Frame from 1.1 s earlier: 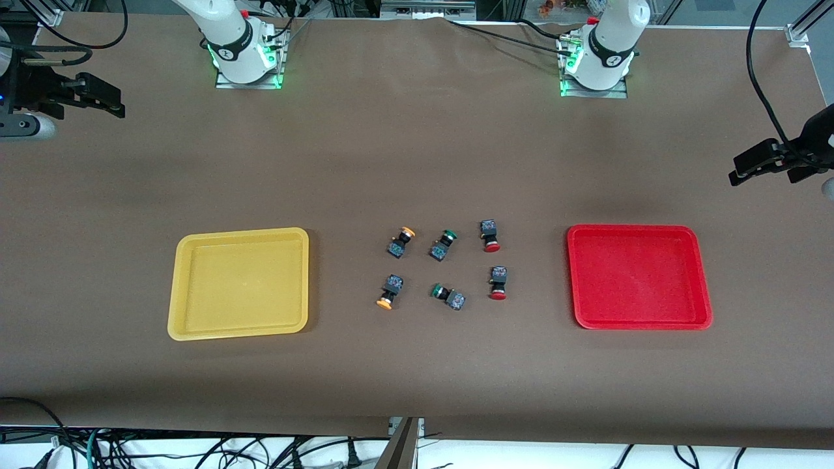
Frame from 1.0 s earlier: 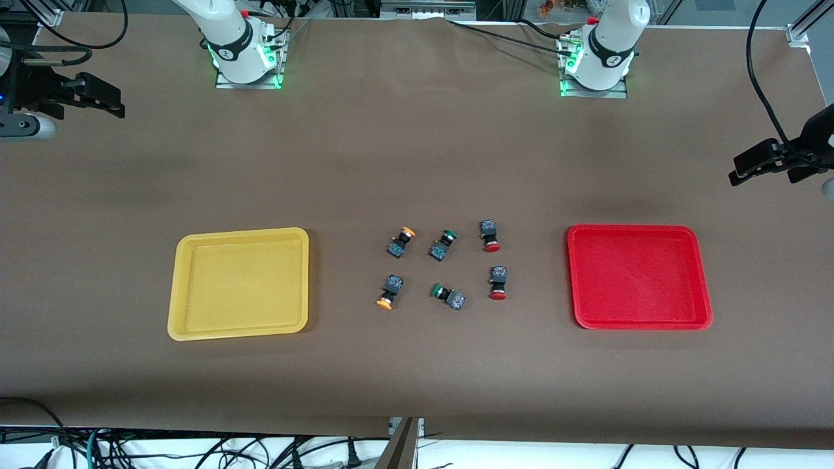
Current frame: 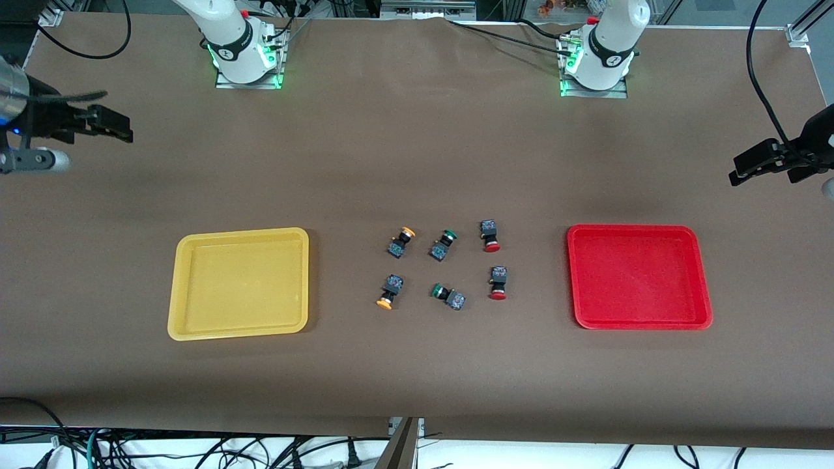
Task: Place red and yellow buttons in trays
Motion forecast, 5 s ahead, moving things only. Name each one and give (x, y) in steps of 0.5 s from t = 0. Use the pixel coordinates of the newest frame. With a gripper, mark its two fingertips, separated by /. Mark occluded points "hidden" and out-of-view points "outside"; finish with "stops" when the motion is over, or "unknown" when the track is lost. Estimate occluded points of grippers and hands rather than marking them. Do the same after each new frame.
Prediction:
yellow push button: (401, 241) (401, 241) (401, 241) (401, 241) (401, 241) (400, 242) (376, 249) (311, 257) (246, 264) (203, 268) (206, 268)
robot's left gripper: (733, 180)/(788, 177) (734, 180)/(788, 177) (734, 180)/(788, 177) (733, 181)/(787, 178) (731, 180)/(786, 177) (651, 193)/(700, 197) (554, 242)/(594, 249) (486, 275)/(523, 278) (488, 272)/(514, 276) (500, 275)/(515, 278) (568, 259)/(584, 263)
robot's right gripper: (76, 140)/(129, 139) (154, 202)/(201, 199) (253, 228)/(294, 234) (351, 229)/(384, 244) (379, 238)/(409, 253) (392, 237)/(411, 246) (366, 248)/(380, 254) (259, 255)/(276, 257) (198, 262)/(214, 263) (194, 265)/(211, 266) (226, 272)/(262, 275)

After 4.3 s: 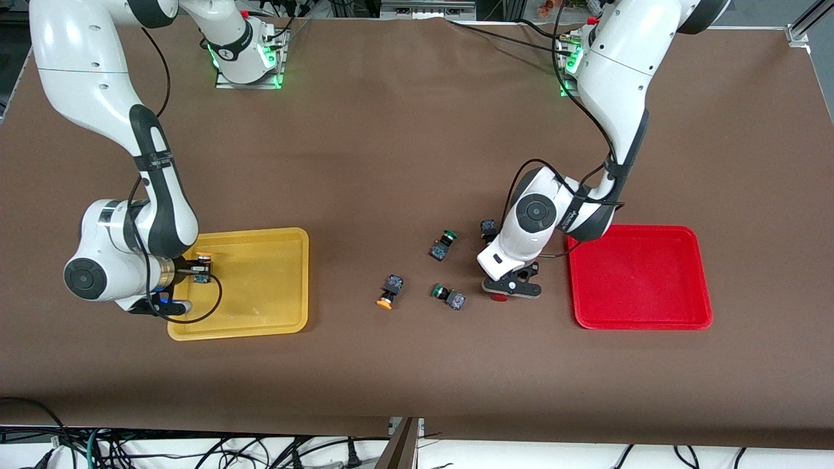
yellow push button: (390, 292) (390, 292) (390, 292) (390, 292) (390, 292) (390, 292) (340, 292) (284, 293) (269, 284) (268, 277) (267, 276)
red push button: (498, 283) hidden hidden hidden hidden (609, 274) stops
robot's left gripper: (494, 275)/(509, 277) (542, 259)/(558, 261) (615, 261)/(629, 268) (583, 257)/(612, 273) (515, 240)/(551, 243) (468, 227)/(501, 223) (475, 230)/(493, 228) (522, 226)/(538, 226) (630, 235)/(646, 239) (649, 248)/(666, 254) (636, 252)/(672, 266)
robot's right gripper: (193, 264)/(209, 265) (203, 273)/(236, 274) (298, 260)/(333, 270) (364, 264)/(395, 276) (374, 275)/(405, 285) (383, 283)/(397, 288) (339, 287)/(354, 291) (267, 288)/(283, 290) (261, 269)/(277, 271) (246, 264)/(271, 267) (179, 239)/(220, 237)

